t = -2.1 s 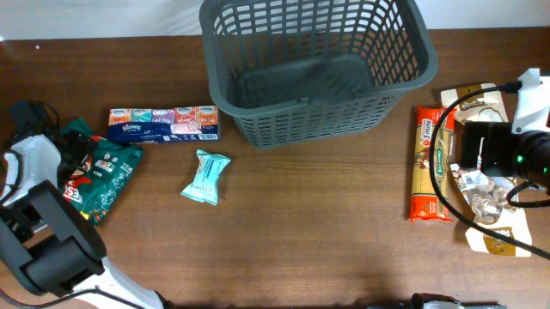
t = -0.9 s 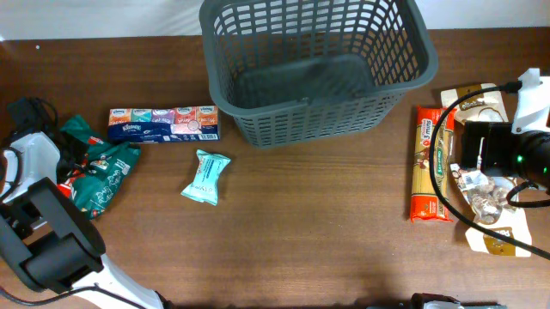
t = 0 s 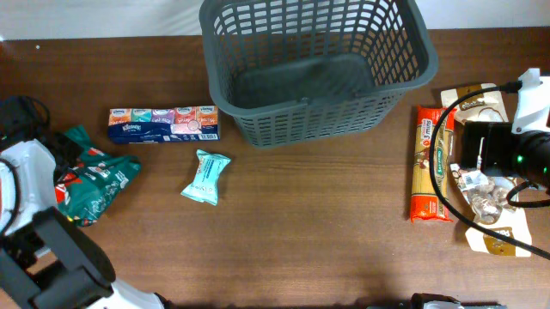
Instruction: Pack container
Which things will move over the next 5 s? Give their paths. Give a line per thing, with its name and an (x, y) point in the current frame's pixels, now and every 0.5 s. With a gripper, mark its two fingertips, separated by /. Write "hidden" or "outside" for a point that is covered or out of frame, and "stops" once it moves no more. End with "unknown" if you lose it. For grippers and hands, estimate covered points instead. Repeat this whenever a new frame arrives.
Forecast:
green Nescafe bag: (88, 178) (82, 172) (95, 158) (107, 144) (143, 129) (157, 88) (147, 65) (137, 42) (162, 34) (209, 38) (257, 41)
robot's left gripper: (64, 167)/(65, 166) (50, 159)/(51, 158) (48, 137)/(49, 136) (76, 130)/(77, 130) (116, 113)/(117, 113) (134, 75)/(135, 75) (109, 41)/(109, 41) (107, 21)/(107, 21) (138, 1)/(138, 1) (204, 2)/(204, 2) (260, 18)/(260, 18)

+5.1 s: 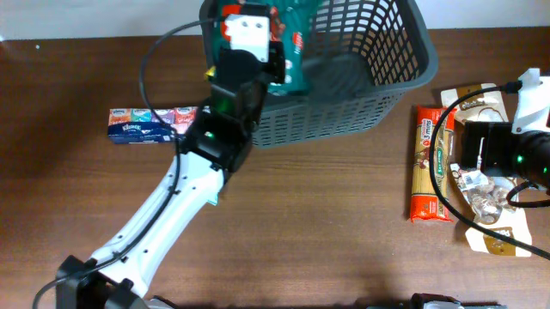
green Nescafe bag: (266, 41) (277, 52) (285, 60) (284, 59) (280, 64) (277, 75) (275, 86) (274, 91) stops
robot's left gripper: (270, 22)/(270, 22) (280, 43)/(280, 43) (286, 53)/(286, 53) (283, 47)/(283, 47) (269, 37)/(286, 40) (256, 29)/(277, 31) (137, 29)/(192, 23) (117, 136)/(164, 115) (131, 182)/(180, 169) (142, 141)/(188, 159) (157, 114)/(182, 147)

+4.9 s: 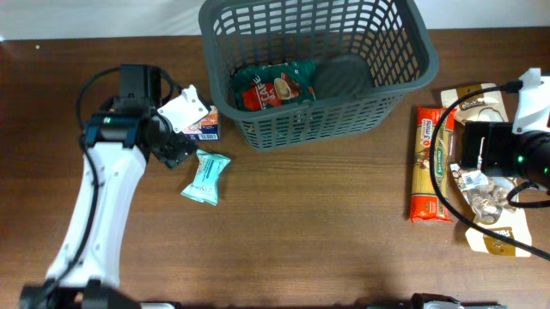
robot's left gripper: (158, 114)/(186, 148) (141, 105)/(167, 136) (151, 116)/(166, 140) (150, 109)/(164, 136) (152, 111)/(164, 138) (157, 115)/(168, 141) (153, 101)/(164, 127) (154, 95)/(165, 122) (159, 97)/(170, 124) (162, 109)/(171, 131) (165, 117)/(166, 118)

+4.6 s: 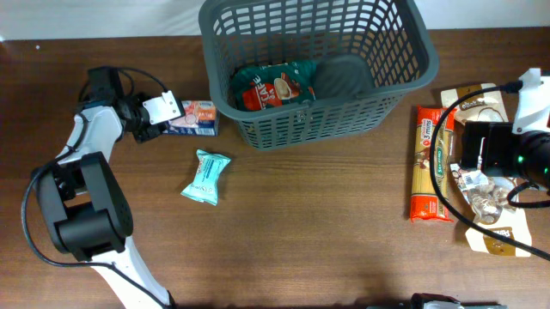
Kleenex tissue multipack: (162, 117) (160, 114) (153, 87) (116, 43) (88, 35) hidden hidden (247, 11) (285, 30) (295, 34) (299, 39)
robot's left gripper: (164, 114)/(168, 123) (165, 116)/(165, 117) (155, 87)/(156, 88) (121, 47)/(122, 48) (95, 30)/(96, 31) outside outside (259, 18)/(260, 19) (291, 42)/(292, 43) (300, 38)/(301, 38) (291, 41)/(291, 41)

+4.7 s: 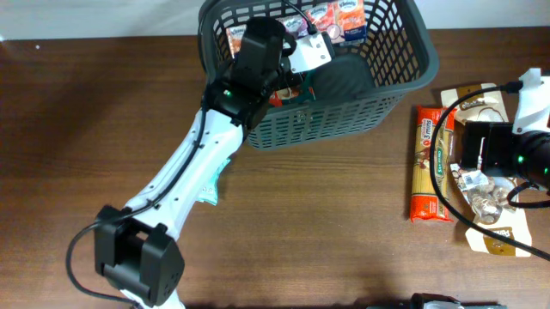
Kleenex tissue multipack: (297, 32) (301, 43) (306, 55) (311, 66) stops
robot's left gripper: (298, 39)/(298, 39) (287, 37)/(287, 37) (274, 15)/(293, 52) (279, 2)/(302, 45) outside/(196, 3) (105, 72)/(153, 95) (146, 138)/(198, 136) (183, 174)/(227, 164) (189, 186)/(231, 180) (188, 174)/(228, 176) (186, 175)/(226, 177)

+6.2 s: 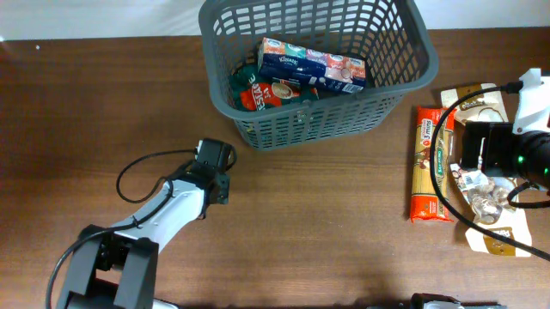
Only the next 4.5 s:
small light teal packet: hidden (143, 93) (133, 64) (229, 40) (240, 39) (245, 24) hidden hidden hidden (282, 7)
robot's left gripper: (205, 188)/(207, 188) (149, 121)/(152, 121) (151, 85)/(155, 84) (225, 63)/(228, 65) (238, 66)/(241, 67) (237, 46)/(240, 48) (247, 7)/(250, 9) outside outside (266, 25)/(269, 27)

